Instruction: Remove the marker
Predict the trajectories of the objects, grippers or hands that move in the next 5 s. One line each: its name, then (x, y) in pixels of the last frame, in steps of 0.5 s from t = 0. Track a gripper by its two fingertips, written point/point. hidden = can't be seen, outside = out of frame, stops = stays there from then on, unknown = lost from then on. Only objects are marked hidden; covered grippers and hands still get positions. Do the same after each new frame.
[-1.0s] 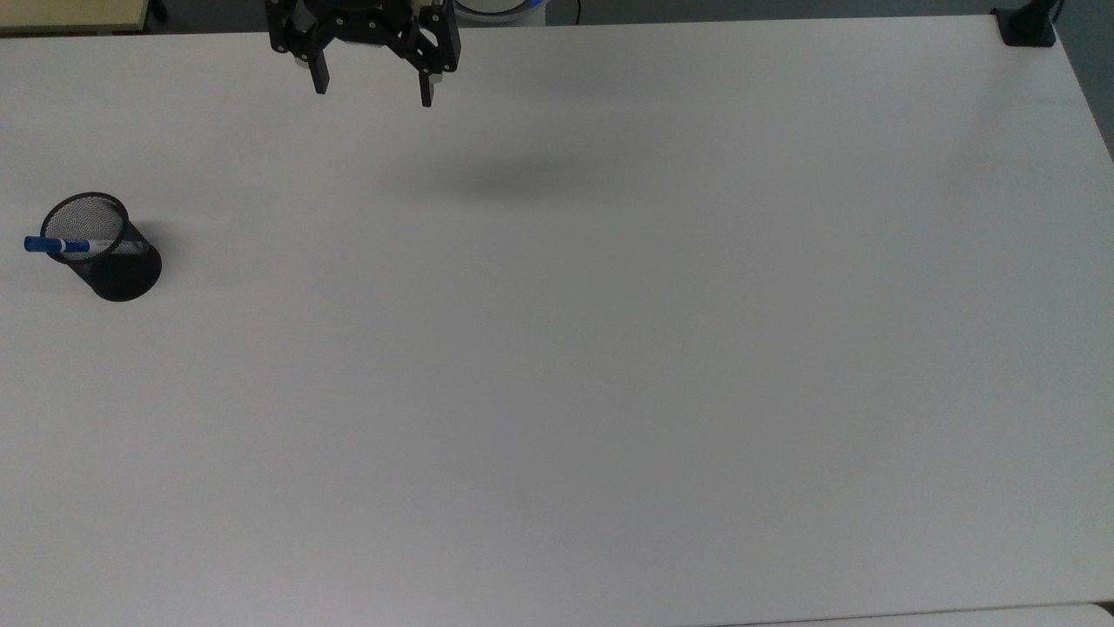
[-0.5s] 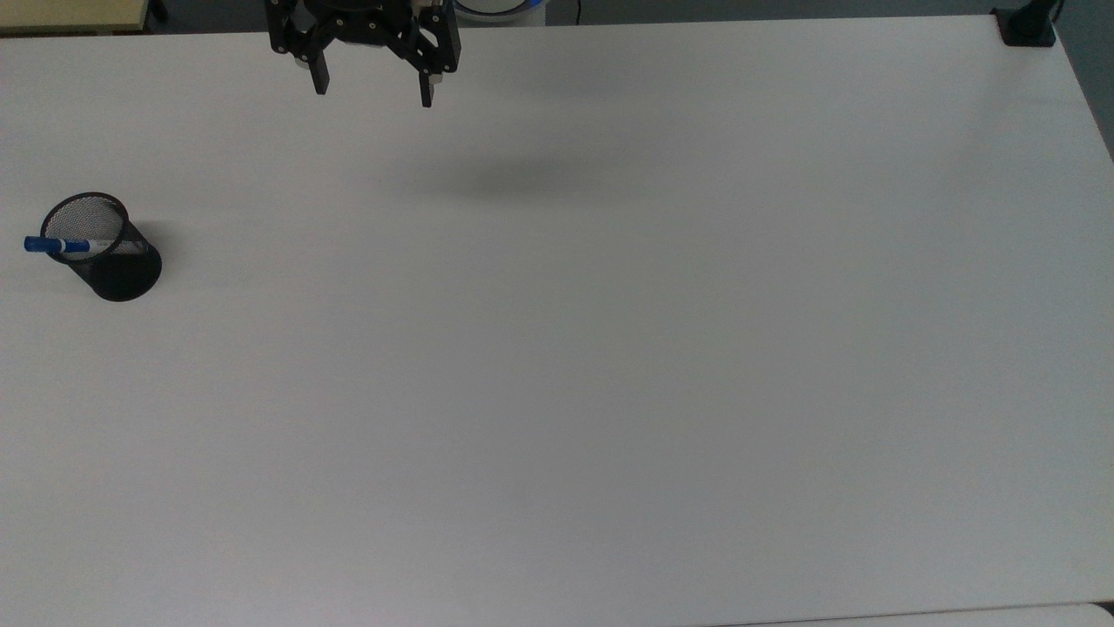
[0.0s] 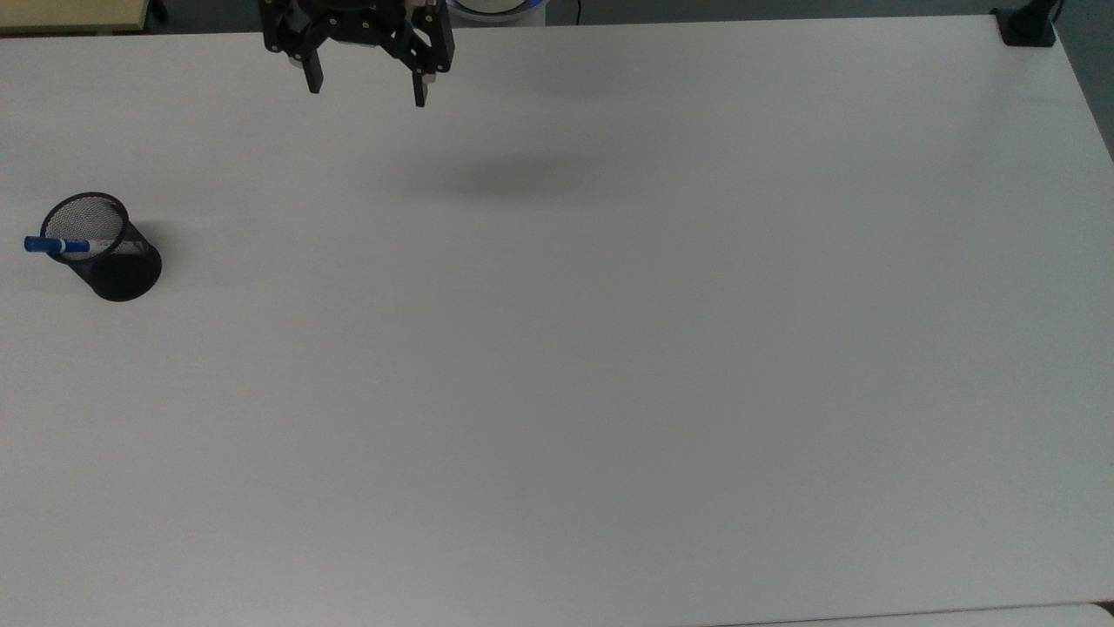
blue and white marker: (85, 246) (85, 246) (85, 246) (85, 246) (85, 246) (85, 246) (70, 246) (29, 167) (199, 157) (299, 221) (327, 246)
gripper: (322, 88)/(416, 99) (180, 68)/(276, 84) (2, 147)/(89, 180) outside/(42, 222) outside/(40, 252) (18, 244)/(54, 275) (22, 258)/(31, 267) outside (168, 180)/(183, 185) (275, 269)/(290, 270) (304, 294)/(338, 295)

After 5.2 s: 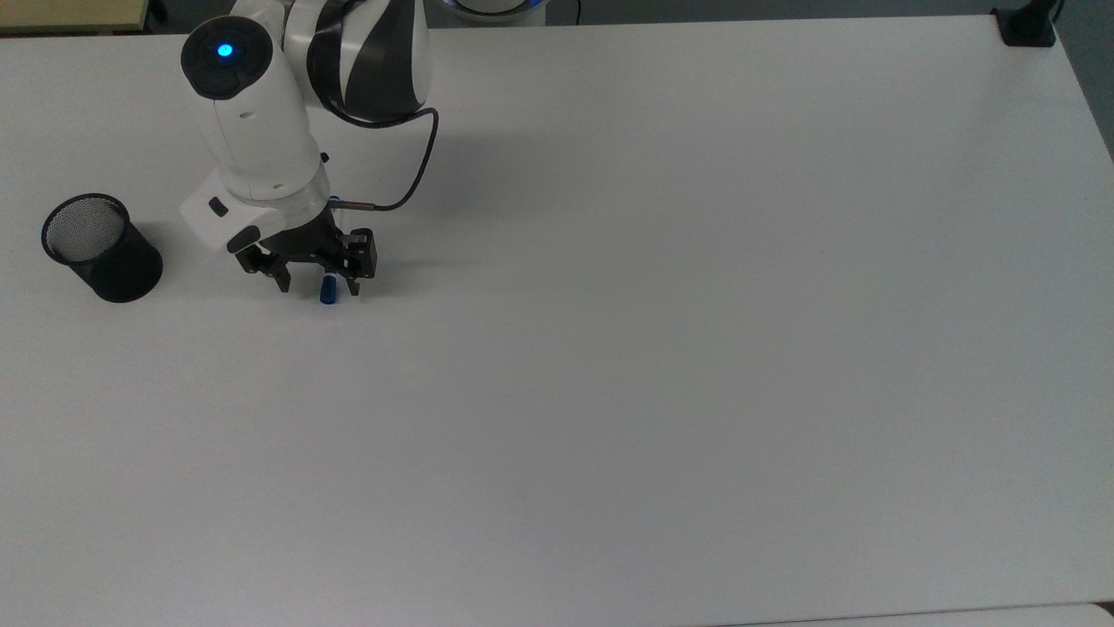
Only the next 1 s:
gripper: (288, 291)/(349, 294) (243, 213)/(328, 228) (279, 25)/(373, 41)

